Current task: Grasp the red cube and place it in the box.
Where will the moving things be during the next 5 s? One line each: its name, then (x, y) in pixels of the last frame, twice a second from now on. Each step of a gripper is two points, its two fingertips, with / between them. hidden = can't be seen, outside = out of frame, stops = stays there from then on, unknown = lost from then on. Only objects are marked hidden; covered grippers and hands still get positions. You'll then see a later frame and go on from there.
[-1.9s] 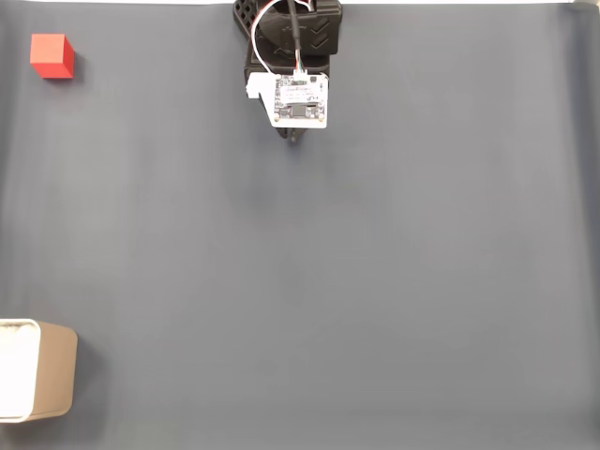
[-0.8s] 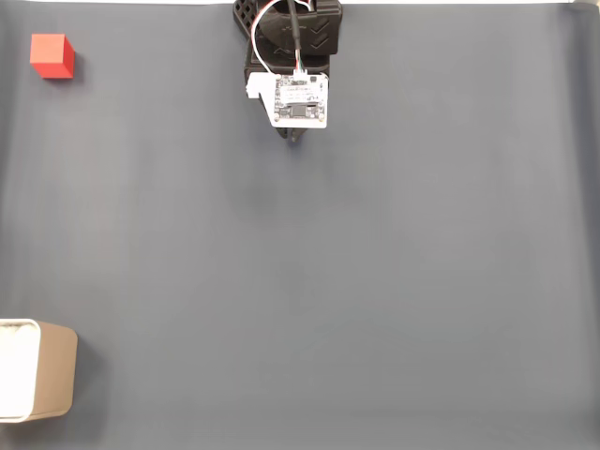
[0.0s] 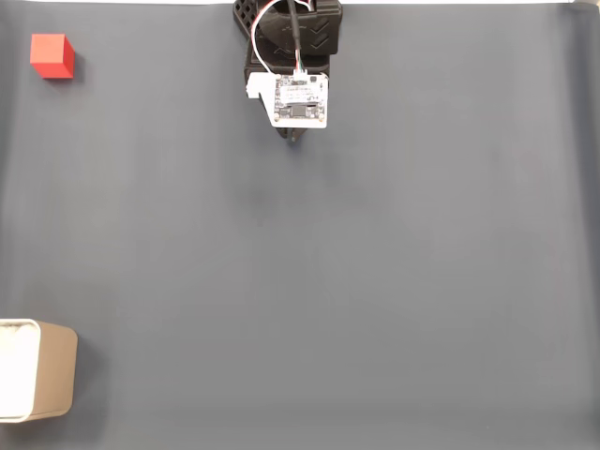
black robot gripper: (285, 137)/(293, 142) (285, 141)/(293, 146) (285, 147)/(293, 152) (280, 160)/(288, 164) (267, 170)/(275, 174) (214, 166)/(223, 172) (110, 120)/(116, 129) (34, 43)/(34, 52) (42, 4)/(41, 8) (58, 0)/(57, 13) (60, 6)/(55, 32)

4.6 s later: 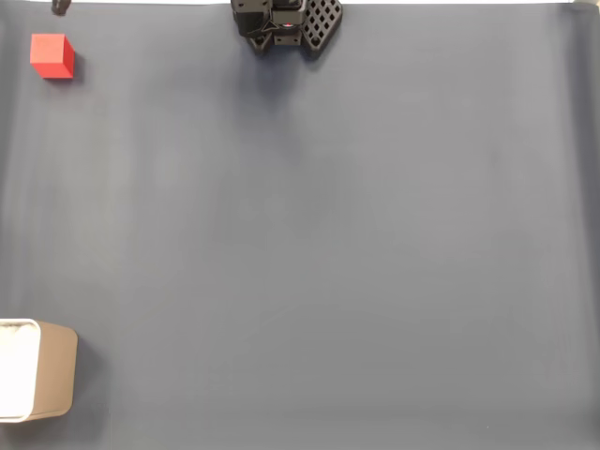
red cube: (52, 56) (52, 56) (52, 56) (52, 56) (52, 56) (52, 56) (52, 56) (52, 59) (52, 60) (55, 61) (59, 71)
black robot gripper: (60, 0)/(59, 14) (60, 7)/(54, 35) (60, 14)/(50, 57) (62, 24)/(51, 76) (65, 33)/(56, 88) (67, 40)/(59, 96) (67, 45)/(58, 105) (58, 46)/(48, 107) (48, 45)/(37, 106) (48, 46)/(43, 82) (48, 55)/(52, 91)

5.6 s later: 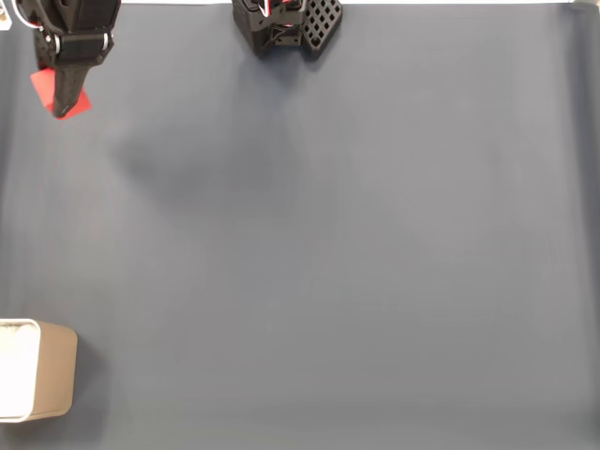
red cube: (60, 92) (45, 125) (43, 169) (2, 235) (0, 289) hidden hidden hidden hidden hidden (11, 368)
black robot gripper: (45, 73)/(59, 116) (25, 101)/(49, 151) (18, 147)/(52, 195) (0, 215)/(6, 262) (0, 260)/(0, 304) (0, 296)/(0, 340) (0, 314)/(0, 357) (0, 325)/(0, 368) (0, 332)/(0, 375) (0, 335)/(9, 395) (0, 336)/(16, 421)

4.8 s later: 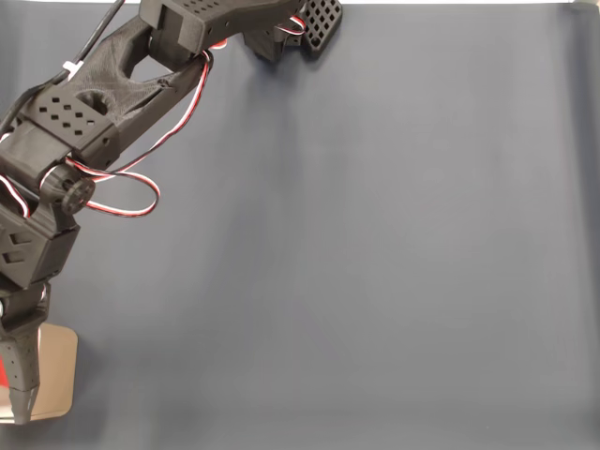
black robot gripper: (0, 336)/(22, 422) (0, 336)/(9, 420) (0, 338)/(1, 394) (1, 343)/(5, 356) (82, 332)/(94, 343) (224, 289)/(237, 294) (276, 222)/(289, 226) (285, 189)/(295, 191) (288, 170)/(298, 172) (287, 143)/(295, 148) (287, 138)/(297, 143)

